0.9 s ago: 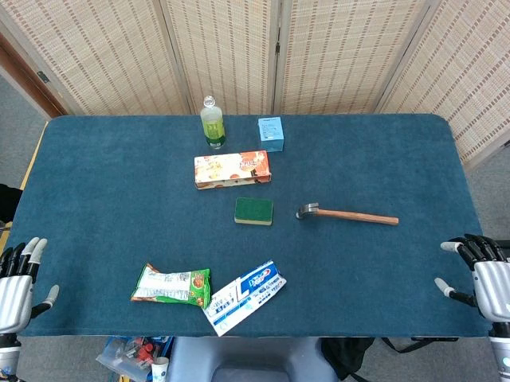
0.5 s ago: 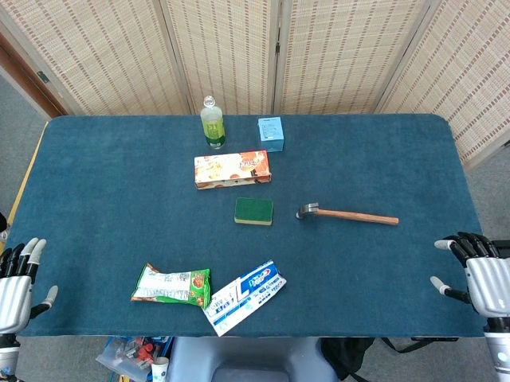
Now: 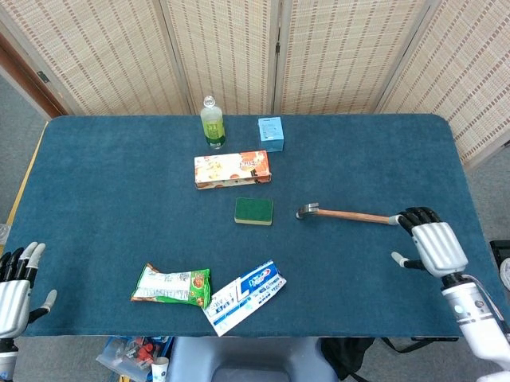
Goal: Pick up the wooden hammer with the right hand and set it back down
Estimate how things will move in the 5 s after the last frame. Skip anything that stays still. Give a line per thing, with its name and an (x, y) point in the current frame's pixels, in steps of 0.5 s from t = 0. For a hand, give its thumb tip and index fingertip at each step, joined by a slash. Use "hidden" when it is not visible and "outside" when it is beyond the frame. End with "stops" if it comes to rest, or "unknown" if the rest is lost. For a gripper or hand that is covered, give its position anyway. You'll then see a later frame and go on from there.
wooden-handled claw hammer: (345, 214) (345, 214) (345, 214) (345, 214) (345, 214) (345, 214) (346, 213) (351, 213) (358, 210) (359, 208) (335, 208)
left robot hand: (53, 292)/(43, 245) (50, 295)/(39, 247) (45, 298)/(33, 251) (41, 299)/(29, 253) (41, 299)/(29, 253) (40, 301)/(26, 255) stops
right robot hand: (394, 255)/(390, 221) (354, 234)/(348, 205) (330, 225)/(324, 200) (326, 223)/(319, 204) (326, 222)/(320, 205) (325, 220)/(321, 206) (325, 217)/(322, 205) (328, 215)/(325, 203) (332, 212)/(329, 200) (331, 210)/(327, 198) (308, 211)/(303, 198)

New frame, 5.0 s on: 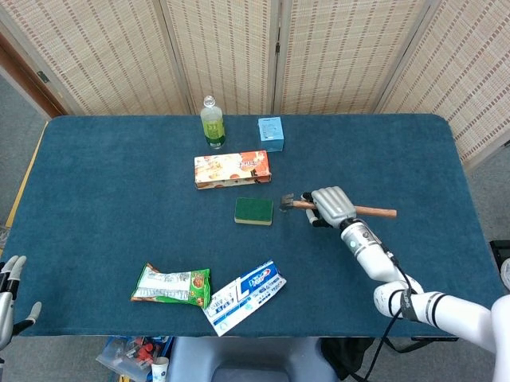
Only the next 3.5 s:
wooden-handled claw hammer: (335, 208) (317, 205) (309, 208) (309, 205) (308, 208) (331, 203) stops
right robot hand: (308, 211)/(303, 198) (290, 209)/(284, 197) (284, 212)/(278, 201) (284, 208)/(278, 196) (282, 210)/(277, 198) (304, 204)/(299, 191) (322, 207)/(317, 179) (331, 210)/(325, 171)

